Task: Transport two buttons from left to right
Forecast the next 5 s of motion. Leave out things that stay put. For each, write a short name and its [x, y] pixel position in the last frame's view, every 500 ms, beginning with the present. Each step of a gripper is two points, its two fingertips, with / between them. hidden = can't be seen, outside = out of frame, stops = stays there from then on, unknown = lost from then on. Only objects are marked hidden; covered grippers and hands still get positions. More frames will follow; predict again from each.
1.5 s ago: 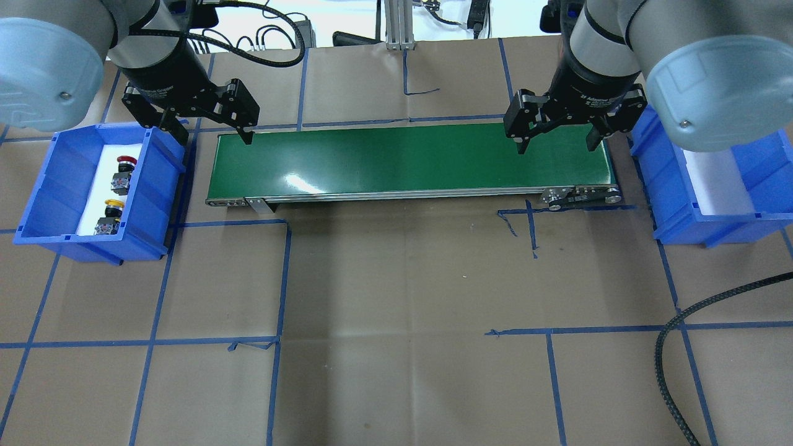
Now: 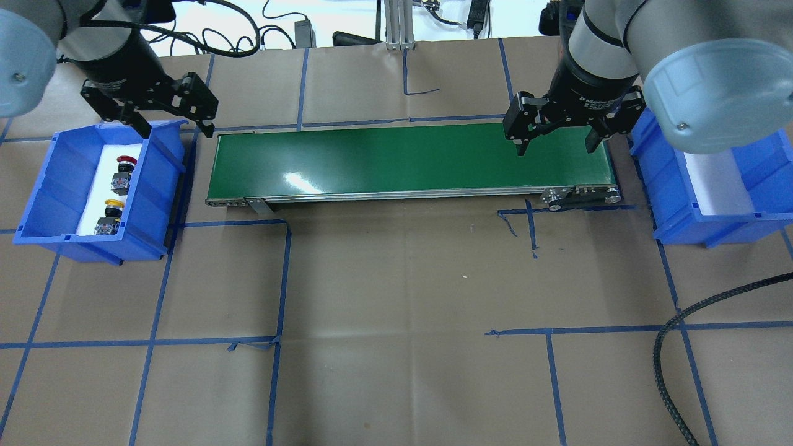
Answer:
yellow-capped push button: [110, 217] [110, 217] [110, 217] [110, 217] [110, 217] [110, 217] [110, 217] [108, 217] [106, 215] [87, 201] [53, 156]
robot's left gripper: [153, 134]/[211, 133] [50, 153]/[103, 152] [14, 174]/[65, 171] [43, 187]/[90, 186] [65, 198]/[109, 197] [85, 212]/[127, 211] [88, 223]/[128, 221] [95, 224]/[123, 223] [100, 220]/[118, 219] [82, 201]/[101, 201] [45, 156]/[66, 156]

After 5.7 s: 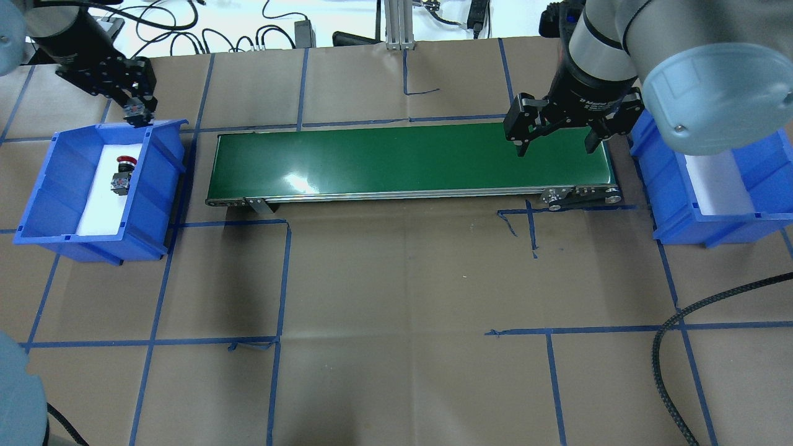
yellow-capped push button: [138, 108] [232, 114] [267, 149] [270, 159] [286, 159] [299, 159] [310, 159] [321, 158] [331, 158] [341, 157] [350, 157]
robot's left gripper: [134, 107]/[156, 107] [231, 116]/[251, 115] [262, 150]/[281, 150] [261, 157]/[283, 158] [233, 119]/[278, 121] [201, 89]/[251, 90] [130, 92]/[179, 92] [51, 120]/[98, 118] [49, 131]/[94, 130] [71, 151]/[115, 150] [86, 165]/[128, 164]

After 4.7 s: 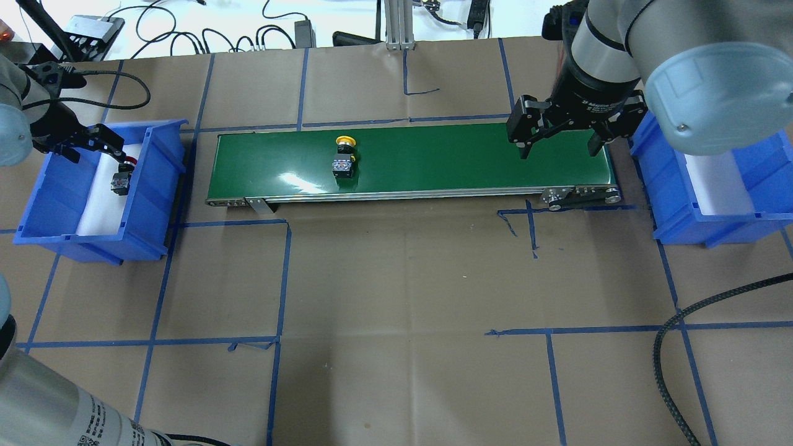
yellow-capped push button: [344, 157] [354, 156] [364, 156] [375, 156] [386, 155] [396, 155] [407, 154] [419, 154] [430, 154] [442, 152] [455, 152]
red-capped push button: [123, 175] [123, 175] [123, 175] [123, 175] [120, 172] [103, 157] [69, 132] [95, 116] [167, 107] [228, 117] [261, 145]
robot's left gripper: [79, 159]/[122, 158] [89, 167]/[130, 166] [97, 172]/[137, 172] [105, 177]/[141, 176] [115, 178]/[133, 177] [96, 160]/[113, 159] [58, 131]/[78, 130] [86, 117]/[106, 115] [162, 108]/[182, 107] [224, 118]/[244, 118] [253, 146]/[272, 146]
robot's right gripper: [525, 152]/[588, 151] [525, 152]/[588, 151] [524, 154]/[586, 152] [524, 155]/[586, 152] [524, 155]/[586, 152] [523, 155]/[586, 152] [522, 155]/[585, 153] [520, 149]/[582, 147] [513, 128]/[572, 127] [508, 124]/[562, 124] [518, 123]/[569, 124]

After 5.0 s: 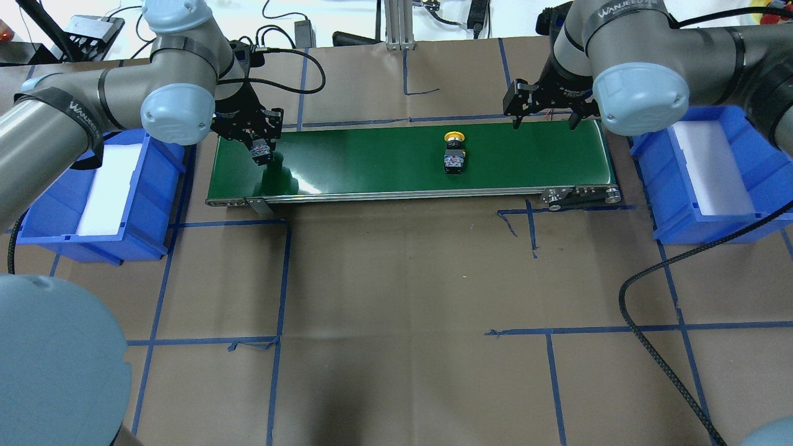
yellow-capped push button: [455, 152] [466, 151] [478, 151] [489, 151] [500, 150] [511, 150] [528, 139] [584, 102] [701, 99] [738, 144] [727, 174]
red-capped push button: [261, 145] [270, 152] [284, 155] [296, 156] [307, 156] [318, 155] [329, 155] [341, 154] [353, 153] [365, 152] [376, 152]
robot's left gripper: [254, 147]/[272, 146] [262, 153]/[281, 153] [248, 144]/[290, 143] [230, 113]/[277, 112] [210, 101]/[264, 101] [200, 113]/[258, 114] [191, 150]/[251, 151] [188, 153]/[248, 154] [186, 150]/[246, 150] stops
robot's right gripper: [518, 123]/[569, 124] [516, 119]/[565, 120] [512, 128]/[559, 129] [504, 132]/[551, 133] [494, 134]/[539, 136] [495, 147]/[536, 148] [514, 149]/[534, 147] [571, 101]/[595, 100] [695, 90]/[720, 87] [721, 144]/[745, 142] [710, 173]/[731, 171]

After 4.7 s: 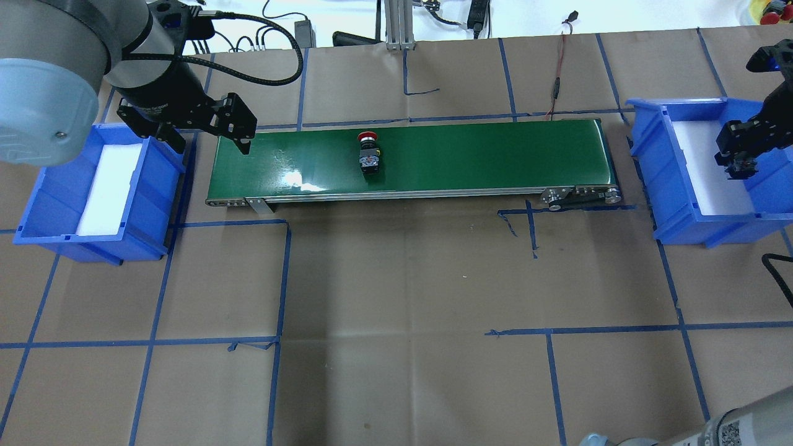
yellow-capped push button: [737, 161] [719, 183] [709, 195] stops
red-capped push button: [369, 152] [381, 152] [393, 151] [405, 151] [417, 150] [429, 150] [441, 150] [453, 149] [464, 149] [476, 148] [488, 147]
robot's right gripper: [720, 158]/[743, 157] [700, 183]/[721, 182] [694, 201]/[714, 199] [691, 198]/[734, 195] [711, 169]/[761, 167] [707, 111]/[764, 106] [611, 86]/[669, 84] [533, 97]/[589, 95] [518, 120]/[572, 119] [512, 132]/[563, 132] [506, 126]/[553, 127]

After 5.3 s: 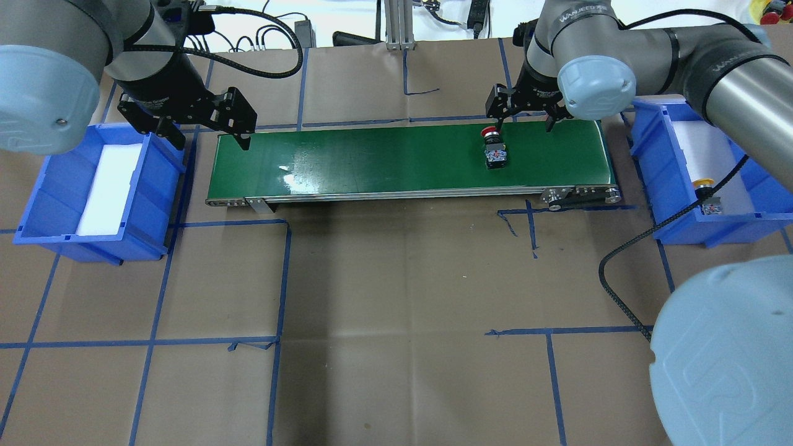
red-capped push button: [494, 147] [506, 147] [518, 147] [551, 129] [653, 93] [717, 100] [710, 123] [706, 138] [704, 150] [700, 151] [698, 152]
robot's right gripper: [500, 126]/[546, 127] [496, 141]/[540, 143] [498, 149]/[538, 150] [537, 130]/[557, 131] [633, 91]/[656, 92] [701, 98]/[722, 98] [694, 123]/[714, 123] [691, 143]/[710, 143] [690, 150]/[709, 150] [687, 152]/[706, 152] [680, 147]/[716, 147]

